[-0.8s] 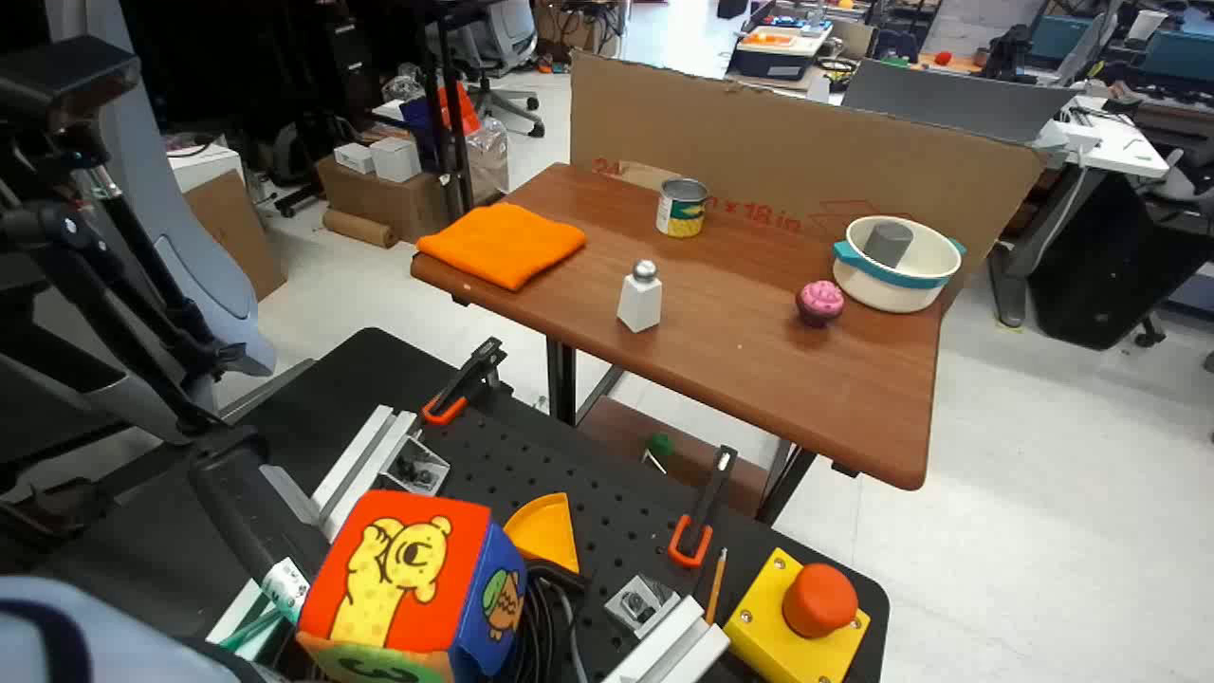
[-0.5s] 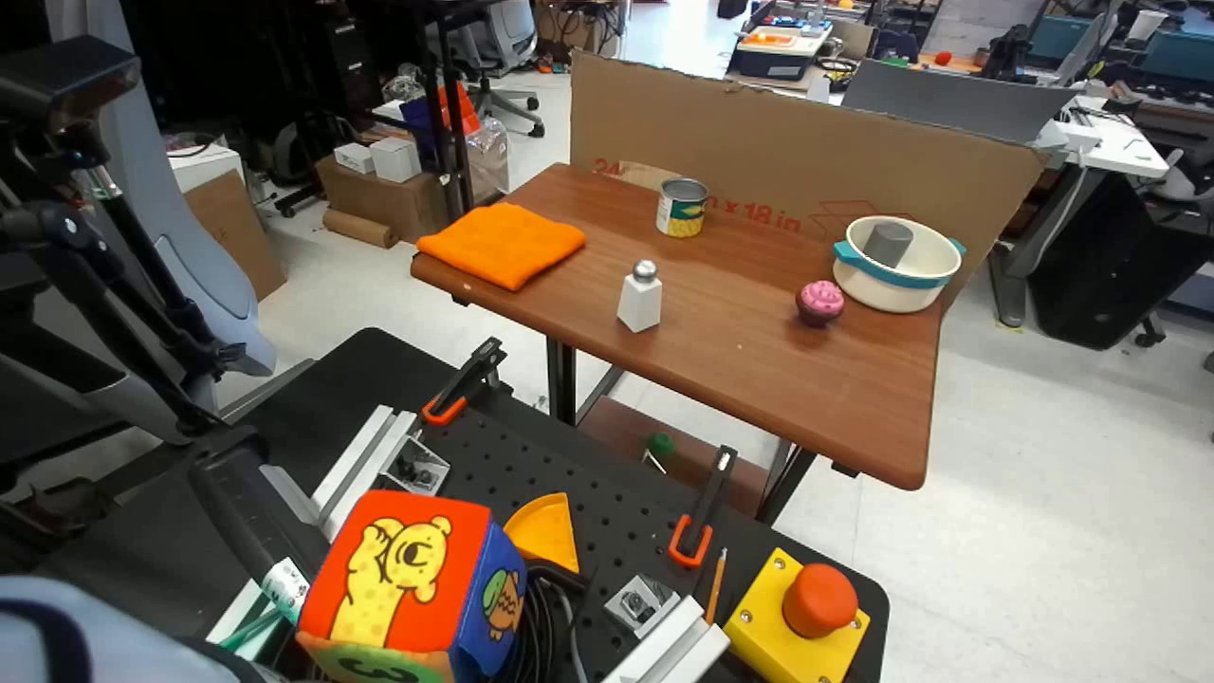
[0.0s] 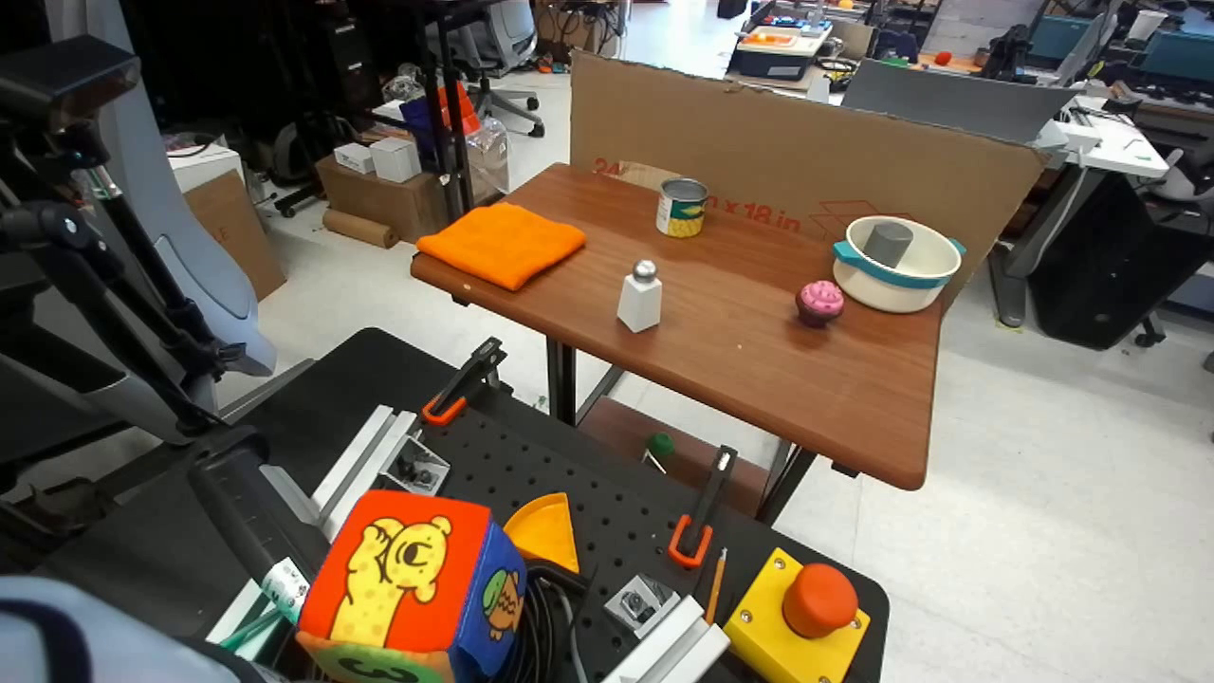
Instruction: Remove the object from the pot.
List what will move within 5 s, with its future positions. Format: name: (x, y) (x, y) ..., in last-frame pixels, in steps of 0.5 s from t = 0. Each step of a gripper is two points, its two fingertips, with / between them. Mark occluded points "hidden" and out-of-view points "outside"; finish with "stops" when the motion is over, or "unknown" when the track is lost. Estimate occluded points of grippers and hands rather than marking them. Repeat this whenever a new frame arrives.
gripper: (733, 13)/outside (733, 13)/outside (733, 13)/outside (733, 13)/outside outside (905, 15)/outside (938, 91)/(844, 60) (961, 140)/(876, 108) (975, 202)/(894, 168) (966, 240)/(889, 206) (953, 251)/(879, 219)

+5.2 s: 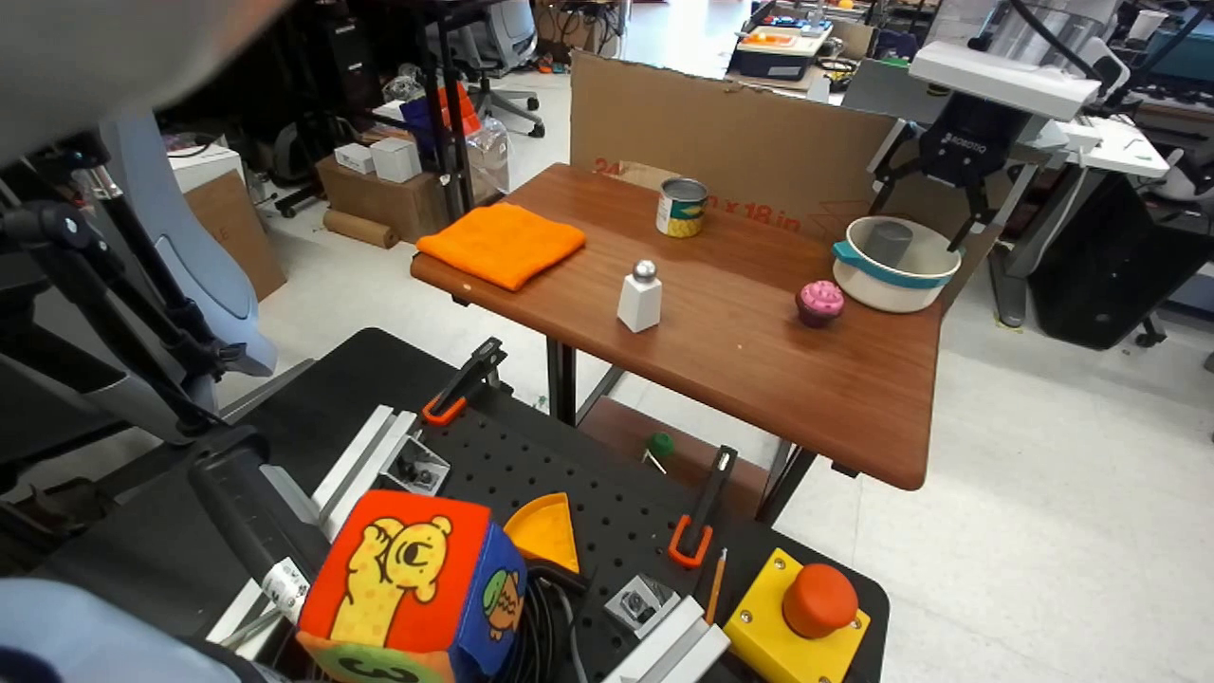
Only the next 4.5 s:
gray cylinder: (884, 249) (892, 251) (899, 254) (927, 230) (924, 171) (881, 241) (846, 352) (835, 393) stops
gripper: (948, 251)/(876, 219) (933, 258)/(867, 229) (912, 269)/(879, 255) (945, 239)/(914, 230) (939, 185)/(906, 178) (897, 246)/(862, 235) (859, 378)/(824, 360) (843, 416)/(809, 394) (861, 397)/(782, 348) unknown

